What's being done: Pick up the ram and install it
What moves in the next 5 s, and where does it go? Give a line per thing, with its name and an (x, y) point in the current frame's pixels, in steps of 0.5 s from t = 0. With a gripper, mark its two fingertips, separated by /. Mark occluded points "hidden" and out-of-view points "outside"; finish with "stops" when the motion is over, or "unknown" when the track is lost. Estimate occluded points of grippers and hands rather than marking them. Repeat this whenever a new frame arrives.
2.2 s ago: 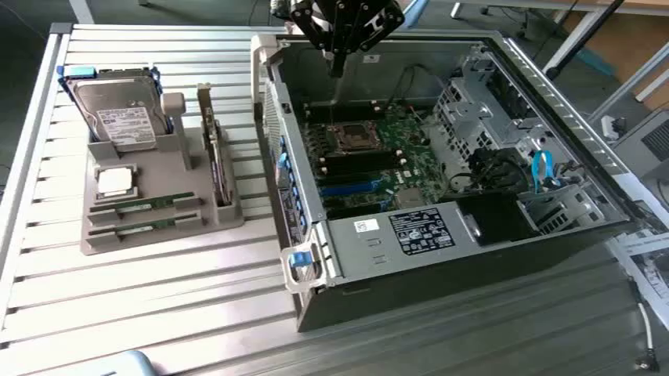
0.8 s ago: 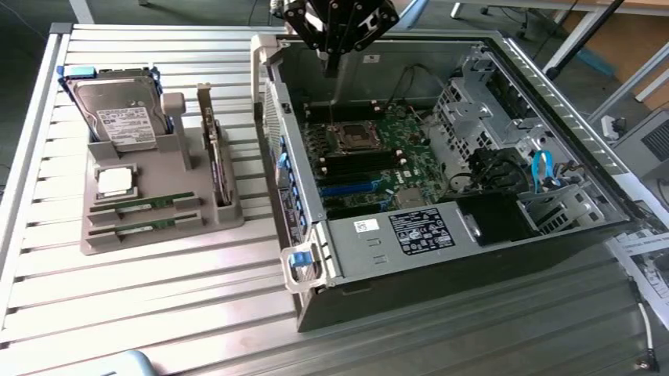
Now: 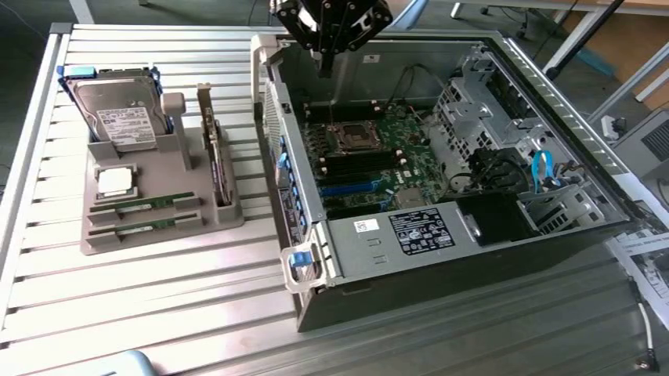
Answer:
gripper: (303, 131)/(303, 131) (299, 131)/(298, 131) (294, 130)/(294, 130) (290, 130)/(290, 130) (287, 130)/(287, 130) (284, 130)/(283, 130) (280, 129)/(280, 129) (277, 129)/(276, 129) (274, 129)/(273, 129) (271, 129)/(271, 129) (268, 129)/(268, 129)

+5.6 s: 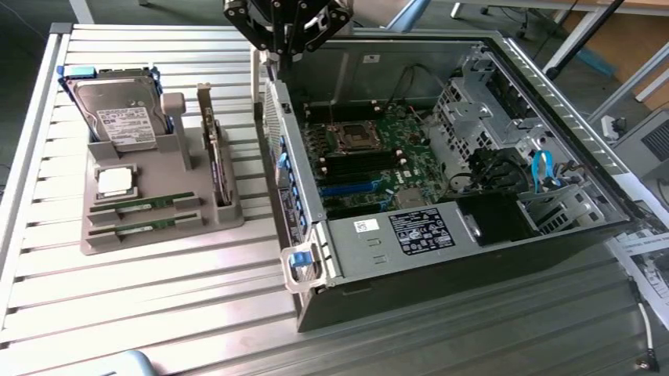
gripper: (265, 129)/(264, 128) (262, 128)/(262, 128) (260, 128)/(259, 128) (257, 128)/(256, 128) (254, 128)/(254, 128) (251, 128)/(251, 128) (248, 128)/(248, 128) (244, 127)/(244, 127) (241, 127)/(240, 127) (236, 127)/(236, 127) (233, 127)/(232, 127)

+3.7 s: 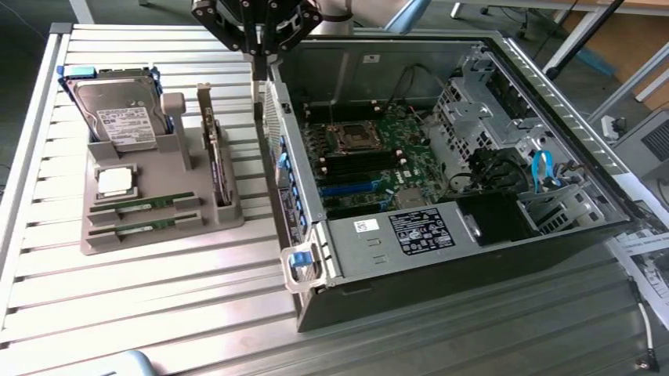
gripper: (243, 127)/(242, 127) (239, 127)/(238, 127) (235, 127)/(234, 127) (231, 126)/(231, 126) (227, 126)/(227, 126) (223, 126)/(222, 126) (218, 126)/(218, 126) (214, 125)/(214, 125) (210, 125)/(210, 125) (206, 125)/(206, 125) (202, 125)/(202, 125)

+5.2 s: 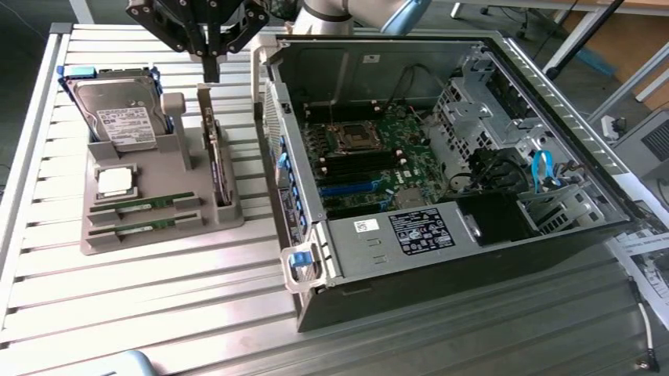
gripper: (201, 124)/(200, 124) (197, 124)/(196, 124) (192, 124)/(192, 124) (188, 124)/(187, 123) (183, 123)/(183, 123) (178, 123)/(177, 123) (173, 123)/(173, 122) (167, 122)/(167, 122) (160, 122)/(160, 122) (154, 121)/(153, 121) (148, 121)/(148, 121)

